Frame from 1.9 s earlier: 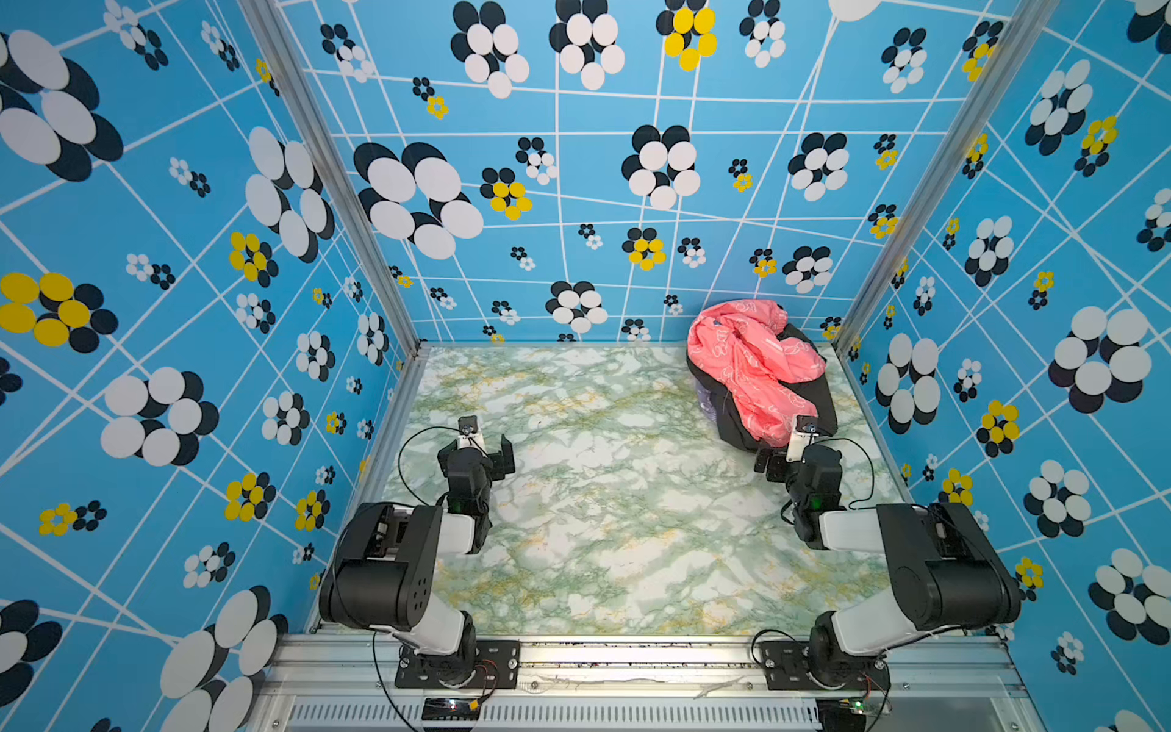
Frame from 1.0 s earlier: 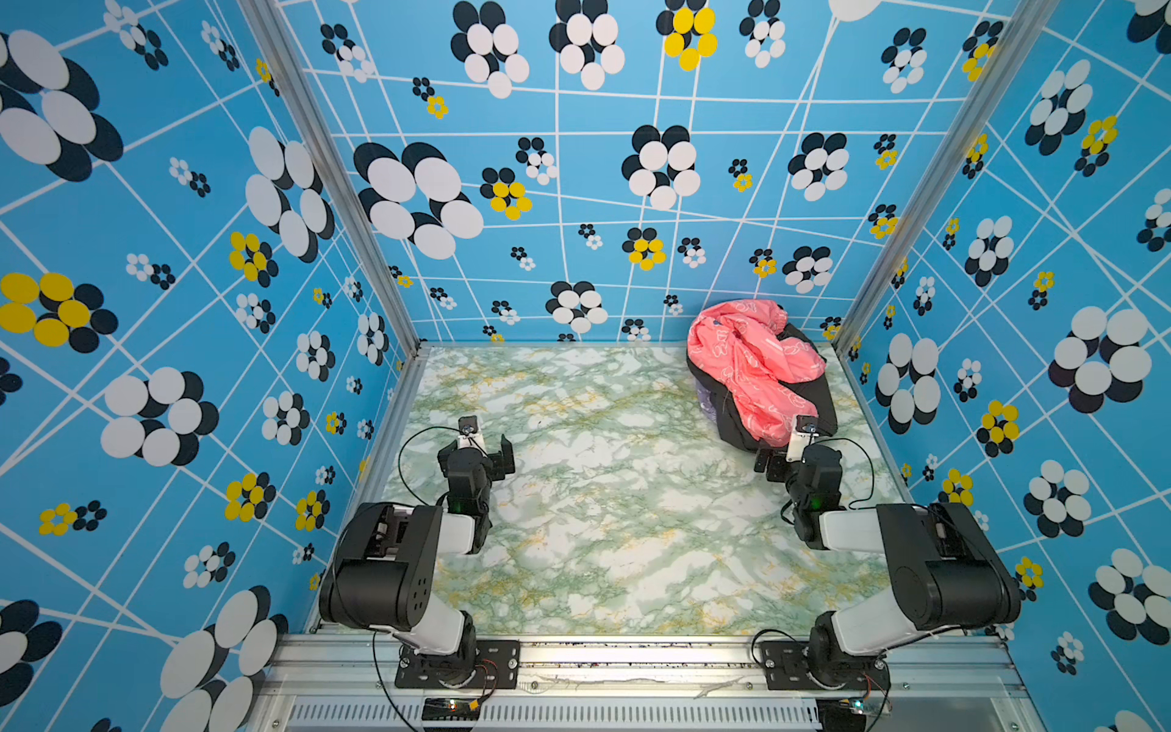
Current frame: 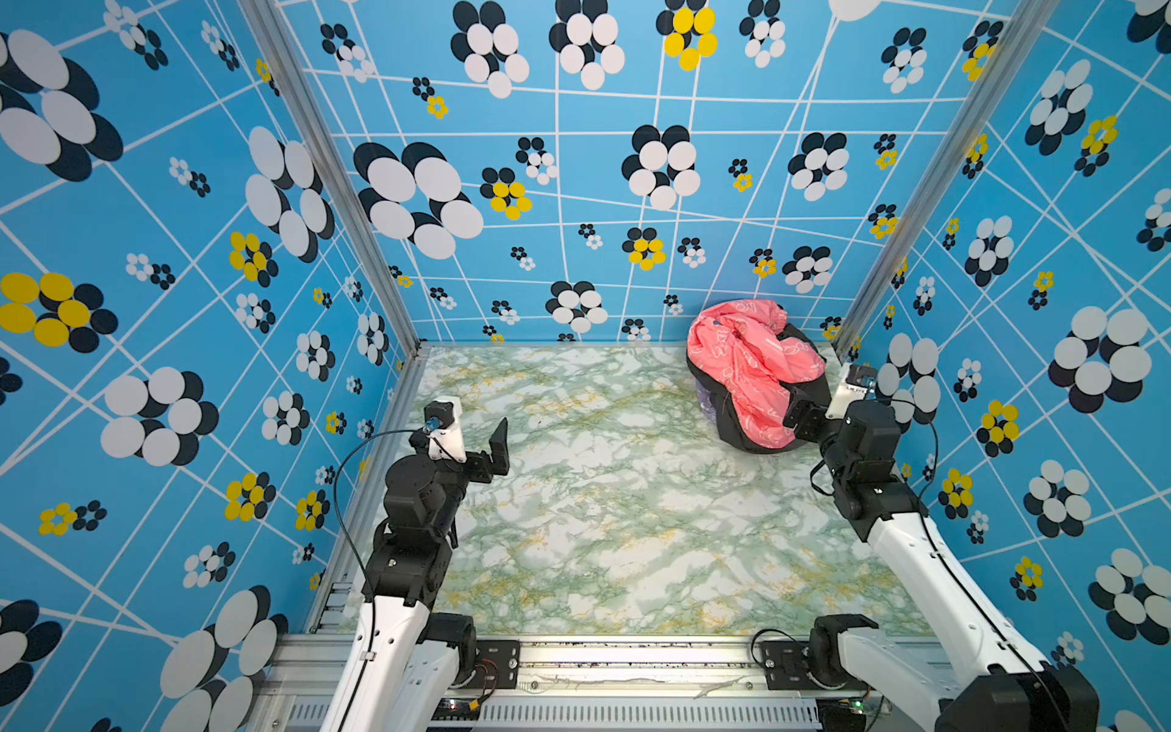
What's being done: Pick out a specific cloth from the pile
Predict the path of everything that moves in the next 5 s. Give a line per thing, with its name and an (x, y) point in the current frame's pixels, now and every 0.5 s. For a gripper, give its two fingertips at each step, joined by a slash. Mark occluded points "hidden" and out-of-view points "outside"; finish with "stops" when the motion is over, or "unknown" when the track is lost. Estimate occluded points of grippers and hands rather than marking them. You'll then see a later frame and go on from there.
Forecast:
purple cloth: (730, 392) (730, 392) hidden hidden hidden hidden hidden (704, 368) (698, 358) (668, 357) (599, 360)
pink patterned cloth: (752, 364) (752, 364) (752, 364) (752, 364) (752, 364) (752, 364) (757, 345) (762, 328) (766, 353) (738, 378) (714, 381)
black cloth: (765, 392) (765, 392) (765, 392) (765, 392) (765, 392) (765, 392) (765, 388) (759, 376) (749, 377) (727, 396) (709, 409)
left gripper: (432, 423)/(505, 417) (449, 455)/(520, 453) (440, 460)/(513, 458) (430, 463)/(505, 461) stops
right gripper: (792, 390)/(853, 392) (701, 406)/(739, 396) (675, 417)/(705, 400) (675, 417)/(697, 395) (682, 418)/(699, 398) (693, 410)/(699, 403) (697, 369)/(704, 363) (701, 329)/(708, 325) (711, 303)/(720, 300) (673, 295)/(682, 293) (600, 293)/(609, 291)

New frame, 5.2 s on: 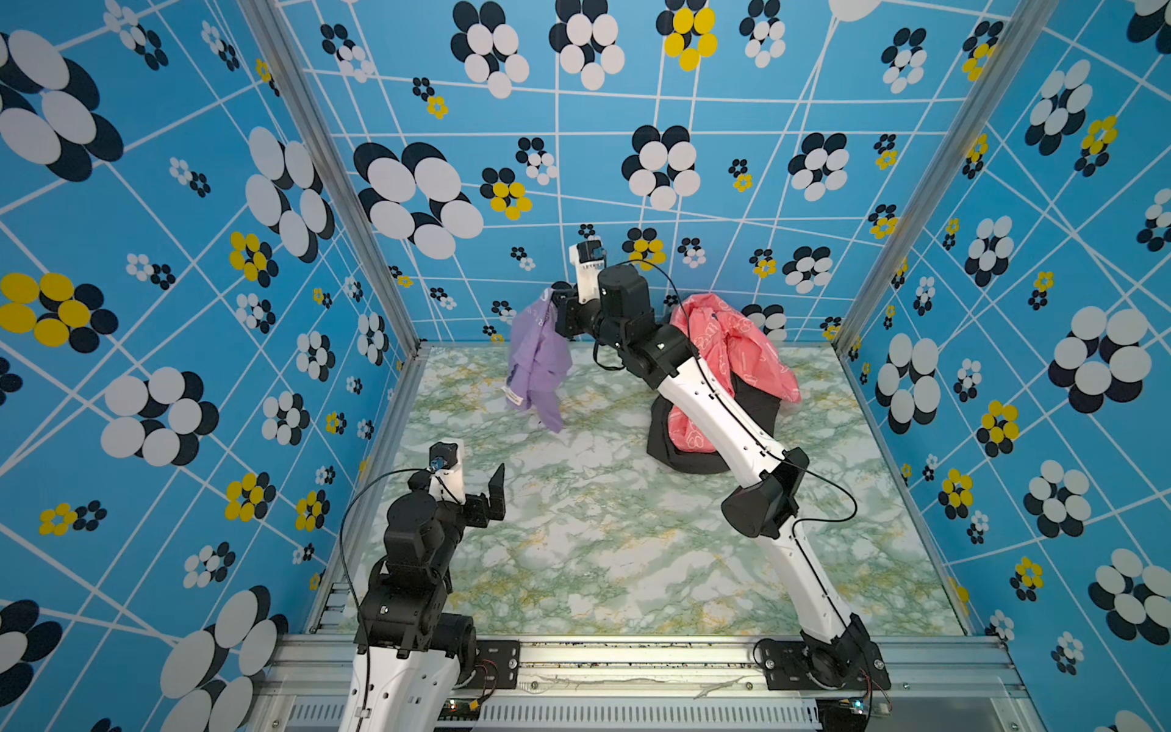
purple cloth: (538, 359) (516, 419) (518, 419) (521, 421) (524, 422) (510, 397) (474, 331) (457, 336) (456, 364) (470, 391) (468, 395)
left gripper: (428, 465)/(503, 463) (428, 465)/(503, 463) (450, 436)/(509, 437) (485, 408)/(525, 419) (504, 416)/(533, 432) (503, 388)/(511, 394) (465, 284)/(475, 290) (453, 273)/(463, 278) (461, 315)/(469, 320) (473, 380)/(482, 385) (466, 386)/(485, 394)
right gripper: (554, 296)/(562, 295) (542, 322)/(584, 315) (598, 351)/(651, 342) (679, 394)/(737, 391) (701, 407)/(761, 407) stops

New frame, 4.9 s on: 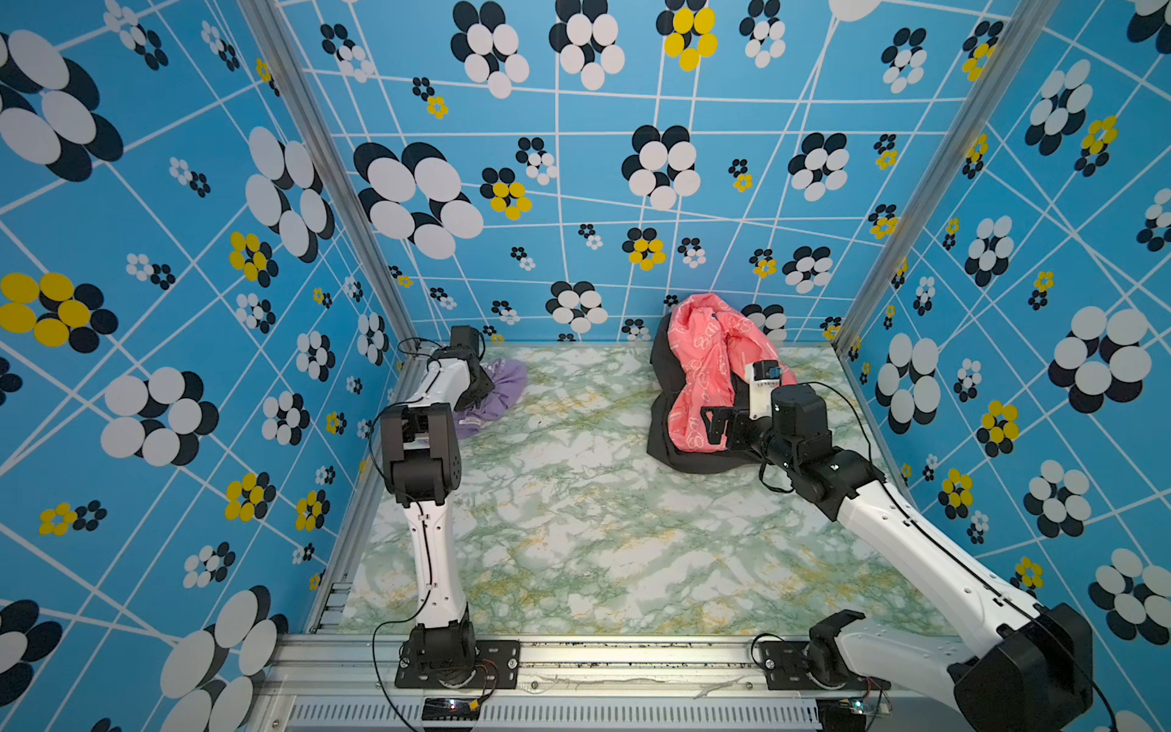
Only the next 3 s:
left gripper: (470, 386)/(483, 393) (454, 388)/(483, 396) (439, 389)/(482, 398) (433, 440)/(483, 433) (448, 446)/(500, 439) stops
right gripper: (701, 408)/(759, 408) (723, 423)/(780, 423) (747, 438)/(802, 438) (762, 456)/(816, 456) (751, 444)/(802, 440) (759, 441)/(812, 439) (761, 441)/(814, 439)

